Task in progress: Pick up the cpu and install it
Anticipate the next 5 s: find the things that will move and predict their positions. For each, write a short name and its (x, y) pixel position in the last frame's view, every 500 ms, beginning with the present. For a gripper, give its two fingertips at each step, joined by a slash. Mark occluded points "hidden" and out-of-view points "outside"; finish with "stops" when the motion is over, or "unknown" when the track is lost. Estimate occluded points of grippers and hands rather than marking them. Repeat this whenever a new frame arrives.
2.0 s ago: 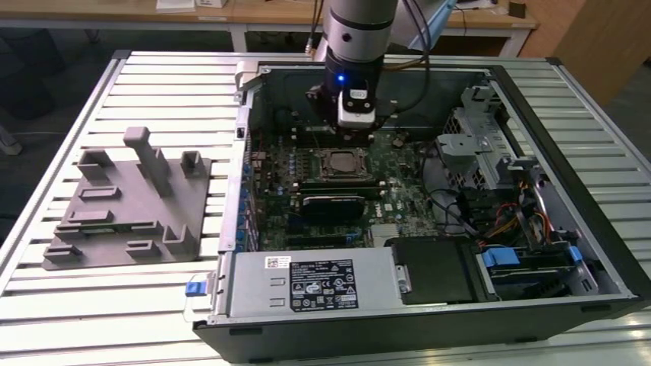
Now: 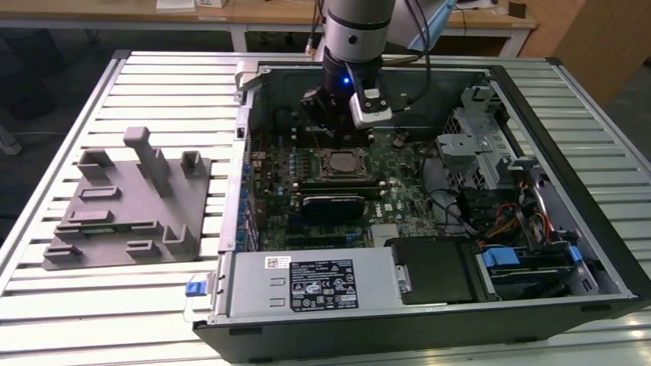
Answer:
gripper: (336, 151)/(336, 151) (332, 151)/(332, 151) (332, 151)/(332, 151) (332, 151)/(332, 151) (331, 152)/(331, 152) (325, 152)/(325, 152) (321, 152)/(320, 152) (320, 149)/(320, 149) (320, 148)/(320, 148) (314, 149)/(314, 149) (308, 149)/(308, 149)

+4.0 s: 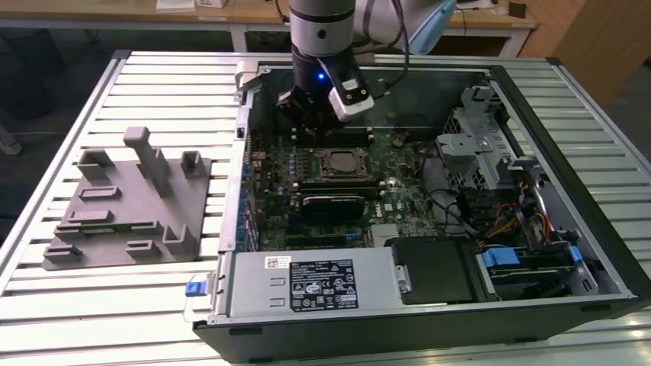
gripper: (320, 148)/(320, 148) (314, 149)/(314, 149) (308, 149)/(308, 149) (307, 147)/(306, 147) (305, 144)/(305, 144) (304, 141)/(304, 141) (304, 136)/(304, 136) (304, 133)/(304, 134) stops

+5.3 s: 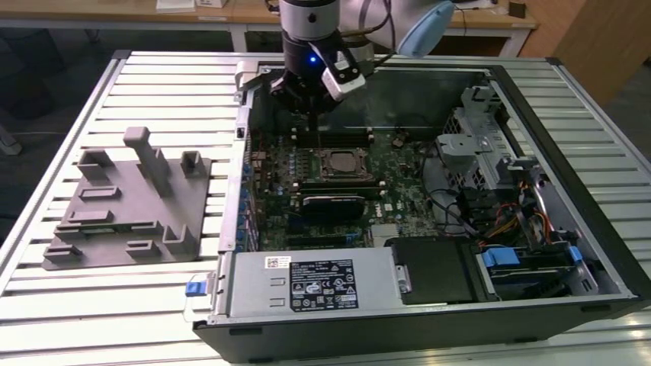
metal CPU socket lever: (319, 137) (331, 140) (338, 141) stops
gripper: (313, 133)/(313, 133) (323, 132)/(323, 132) (327, 133)/(327, 133) (330, 134)/(330, 134) (332, 136)/(332, 136) (334, 136)/(334, 136) (335, 137)/(335, 137) stops

